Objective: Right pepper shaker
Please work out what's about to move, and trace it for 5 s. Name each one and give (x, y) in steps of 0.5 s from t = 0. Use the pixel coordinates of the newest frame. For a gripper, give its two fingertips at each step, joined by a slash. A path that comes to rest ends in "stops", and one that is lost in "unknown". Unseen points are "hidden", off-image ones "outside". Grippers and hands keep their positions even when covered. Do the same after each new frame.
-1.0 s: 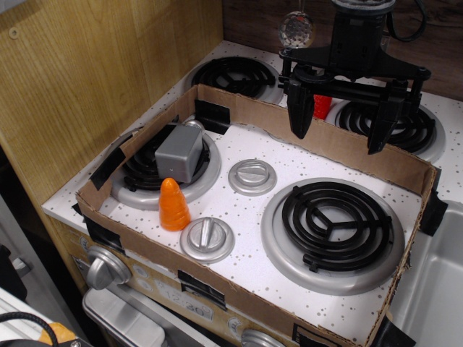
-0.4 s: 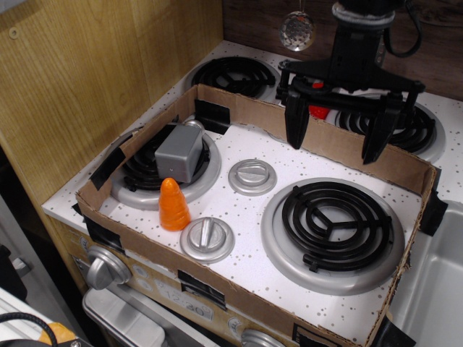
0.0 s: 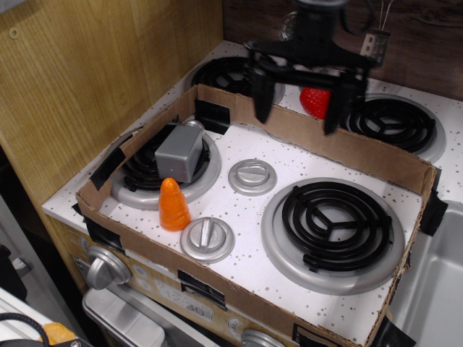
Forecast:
gray pepper shaker: (181, 150) (181, 150) (181, 150) (181, 150) (181, 150) (180, 152) (182, 153) (195, 145) (221, 127) (226, 114) (234, 102)
black robot gripper: (262, 122)/(328, 134) (238, 107)/(296, 118) (207, 108)/(261, 117) (185, 107)/(237, 115) (177, 119)/(228, 124) (174, 131)/(219, 137) (176, 137)/(205, 141) (186, 127)/(216, 131) (208, 106)/(238, 108) (212, 93)/(241, 95) (218, 84)/(247, 84)

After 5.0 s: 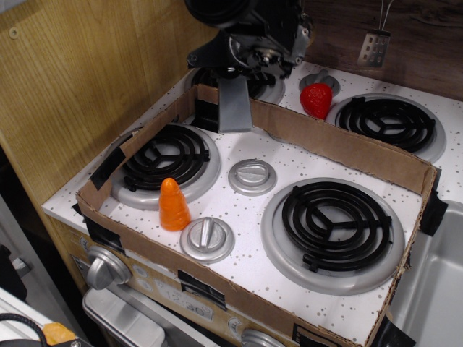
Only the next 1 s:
gray pepper shaker: (234, 102) (248, 120) (251, 129)
black robot gripper: (218, 84)/(247, 84) (232, 104)/(261, 102) (235, 116)/(263, 113)

